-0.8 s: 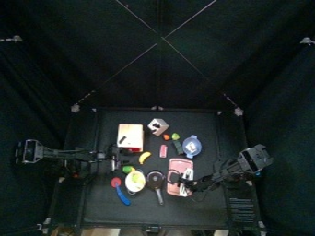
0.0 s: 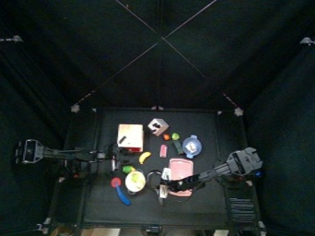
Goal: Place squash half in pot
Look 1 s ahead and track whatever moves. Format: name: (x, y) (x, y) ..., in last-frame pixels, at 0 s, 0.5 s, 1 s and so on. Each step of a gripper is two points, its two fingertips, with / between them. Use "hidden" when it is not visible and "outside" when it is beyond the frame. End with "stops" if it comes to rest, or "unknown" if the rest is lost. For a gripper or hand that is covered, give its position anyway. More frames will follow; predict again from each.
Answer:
robot's right gripper: (150, 186)/(152, 177) (136, 190)/(137, 181) (134, 189)/(134, 178)

